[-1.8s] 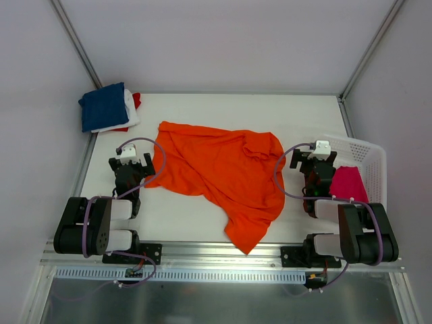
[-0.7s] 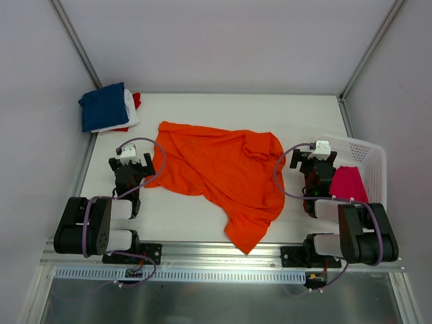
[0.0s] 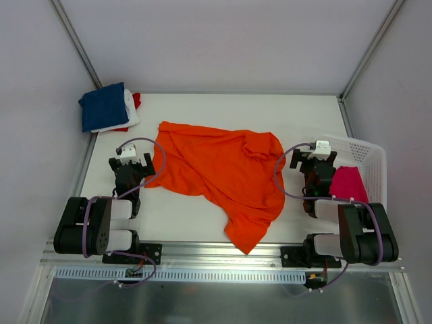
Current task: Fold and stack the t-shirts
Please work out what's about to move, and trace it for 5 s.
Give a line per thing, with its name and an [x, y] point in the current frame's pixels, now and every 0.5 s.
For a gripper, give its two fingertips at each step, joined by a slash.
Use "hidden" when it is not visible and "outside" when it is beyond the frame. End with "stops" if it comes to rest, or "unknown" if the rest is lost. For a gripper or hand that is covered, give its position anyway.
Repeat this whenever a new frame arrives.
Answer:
robot's left gripper: [125, 161]/[148, 158] [125, 161]/[148, 158] [125, 161]/[148, 158] [125, 161]/[148, 158] [128, 123]/[152, 122] [149, 113]/[170, 110] [133, 126]/[158, 120] [154, 129]/[176, 125] [151, 136]/[172, 132] [155, 137]/[176, 136] [156, 134]/[176, 134]
robot's right gripper: [297, 151]/[320, 152] [297, 151]/[320, 152] [297, 151]/[320, 152] [298, 150]/[321, 152] [287, 93]/[309, 95] [256, 101]/[251, 118] [228, 125]/[252, 127] [242, 141]/[263, 145] [226, 147]/[245, 152] [240, 138]/[258, 143] [228, 149]/[247, 151]

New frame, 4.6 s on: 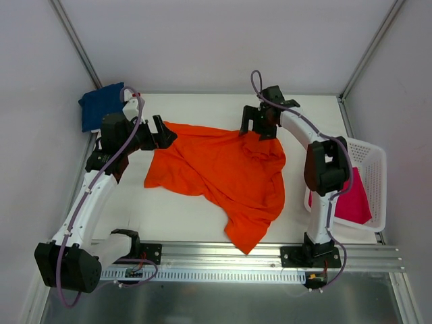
orange t-shirt: [223, 172] [223, 172] [223, 172] [224, 172] [224, 173] [226, 174] [226, 174] [226, 174] [226, 174] [219, 164] [212, 151]
robot's left gripper: [156, 135]/[176, 134] [156, 135]/[176, 134] [156, 136]/[176, 135] [145, 135]/[167, 131] [156, 117]/[170, 112] [162, 129]/[179, 120] [166, 126]/[181, 115] [175, 125]/[189, 115] [182, 121]/[182, 121] [175, 113]/[176, 113] [160, 74]/[160, 74]
robot's right gripper: [240, 136]/[259, 140] [226, 149]/[245, 151] [238, 152]/[244, 152] [246, 153]/[246, 153] [248, 150]/[248, 150] [252, 156]/[252, 156] [251, 158]/[251, 158] [250, 158]/[250, 158] [249, 161]/[249, 161] [250, 141]/[250, 141] [258, 117]/[258, 117]

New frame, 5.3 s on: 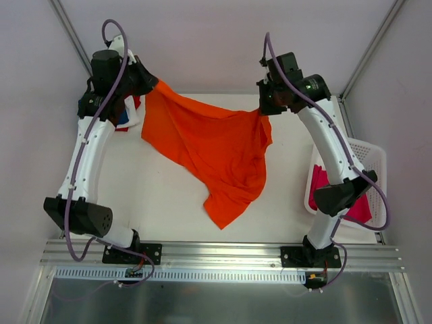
orange t-shirt: [211, 144] [207, 155] [225, 194] [206, 200] [201, 193] [203, 188] [204, 179] [205, 170] stops
robot's left gripper: [156, 79]/[157, 79] [105, 116]/[106, 116] [103, 151]/[103, 151] [107, 146]/[108, 146] [125, 145]/[125, 145] [139, 136]/[140, 136] [148, 117]/[148, 117] [149, 115]/[150, 115] [137, 116]/[154, 103] [132, 120]/[150, 105] [133, 135]/[153, 124]
robot's right gripper: [261, 113]/[261, 113] [292, 122]/[292, 122] [292, 161]/[292, 161] [268, 129]/[268, 129] [257, 143]/[257, 143] [253, 138]/[253, 138] [253, 120]/[253, 120] [245, 113]/[245, 113] [229, 102]/[249, 98] [253, 115]/[275, 116] [257, 118]/[273, 128]

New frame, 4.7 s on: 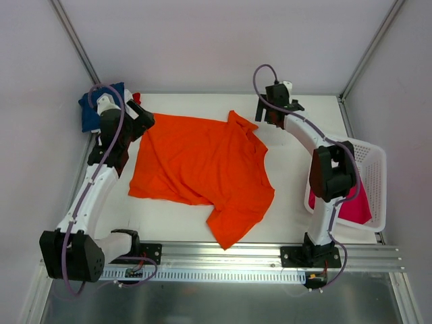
orange t-shirt: [205, 168] [205, 168] [205, 168] [205, 168] [205, 168] [206, 167] [208, 164] [212, 161] [214, 158] stops
robot's left gripper: [133, 128]/[152, 114] [132, 136]/[153, 126] [131, 138]/[153, 129] [131, 138]/[153, 129] [132, 137]/[154, 129] [132, 137]/[154, 129] [132, 138]/[154, 129] [133, 138]/[155, 130] [135, 139]/[157, 131] [134, 139]/[157, 131] [134, 159]/[156, 148]
robot's right gripper: [262, 118]/[283, 121] [254, 118]/[268, 129] [250, 120]/[260, 133] [250, 121]/[255, 129] [255, 124]/[255, 124] [243, 87]/[243, 87] [239, 107]/[239, 107] [261, 100]/[261, 100] [257, 92]/[266, 99] [264, 92]/[282, 100] [260, 144]/[280, 154]

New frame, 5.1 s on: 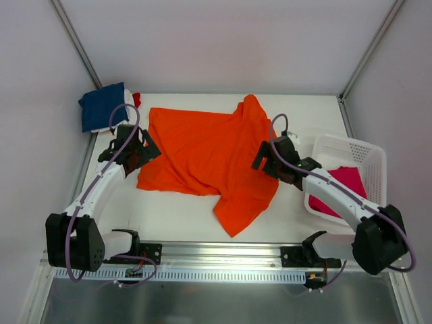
robot's left gripper: [137, 165]/[157, 153] [142, 178]/[160, 164] [147, 179]/[157, 169] [141, 188]/[153, 175] [144, 186]/[151, 178] [141, 186]/[148, 178] [140, 184]/[145, 179] [142, 182]/[143, 181] [139, 187]/[140, 187] [135, 192]/[138, 189] [132, 190]/[144, 178]
robot's right gripper: [254, 164]/[274, 172] [255, 183]/[275, 193] [262, 189]/[282, 199] [263, 188]/[284, 198] [265, 190]/[286, 200] [266, 191]/[287, 201] [267, 193]/[288, 202] [273, 198]/[280, 201] stops

